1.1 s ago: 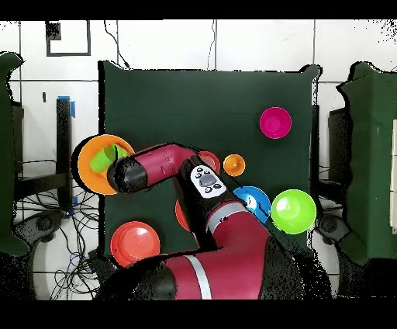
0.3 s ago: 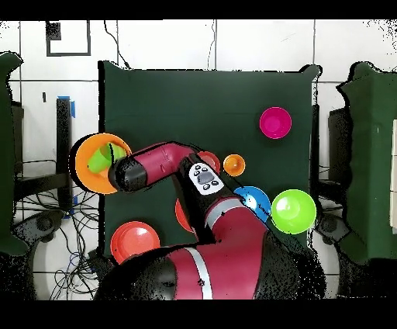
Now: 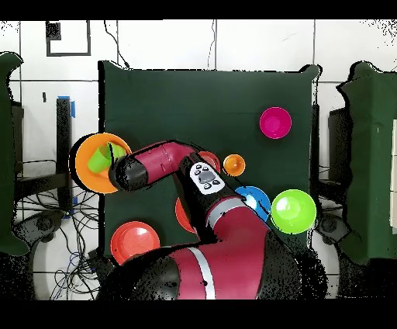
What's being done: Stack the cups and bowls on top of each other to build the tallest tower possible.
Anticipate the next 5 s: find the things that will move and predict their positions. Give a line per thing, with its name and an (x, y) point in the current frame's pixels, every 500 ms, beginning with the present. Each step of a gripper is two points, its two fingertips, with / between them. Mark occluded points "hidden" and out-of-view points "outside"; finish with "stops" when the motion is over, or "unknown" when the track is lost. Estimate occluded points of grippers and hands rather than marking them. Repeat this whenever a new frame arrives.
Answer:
large orange bowl: (105, 163) (117, 151) (129, 132) (140, 122) (159, 118) (184, 122) (202, 122) (210, 121) stops
green cup: (101, 158) (113, 151) (125, 133) (135, 123) (154, 119) (179, 122) (199, 124) (211, 127) stops
small green bowl: (112, 156) (122, 145) (131, 125) (144, 115) (163, 111) (188, 114) (207, 117) (218, 122) stops
gripper: (133, 164)/(133, 164) (142, 149)/(142, 149) (153, 124)/(153, 124) (161, 113)/(162, 113) (179, 110)/(179, 110) (205, 112)/(205, 112) (229, 113)/(229, 112) (235, 113)/(246, 108) (215, 115)/(225, 108) (160, 124)/(171, 117) (122, 135)/(133, 128)

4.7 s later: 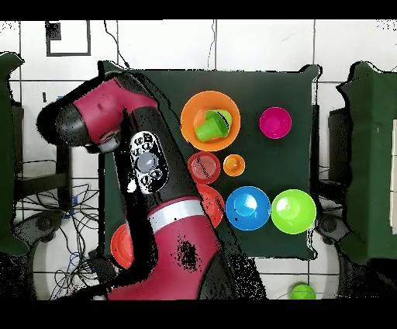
large orange bowl: (210, 121) (210, 121) (210, 121) (210, 121) (210, 121) (215, 124) (221, 126) (222, 127) (219, 127) (218, 127) (213, 127)
green cup: (211, 127) (211, 127) (211, 127) (211, 127) hidden hidden hidden hidden (202, 130) (193, 128) (180, 128)
small green bowl: (218, 122) (218, 122) (218, 122) (218, 122) hidden hidden hidden hidden (210, 132) (200, 131) (186, 131)
gripper: (128, 133)/(139, 127) (126, 132)/(136, 125) (151, 121)/(160, 115) (173, 114)/(183, 108) (201, 115)/(211, 110) (220, 117)/(230, 113) (234, 116)/(235, 116) (234, 114)/(235, 114) (223, 120)/(223, 120) (210, 120)/(210, 120) (194, 123)/(194, 123)

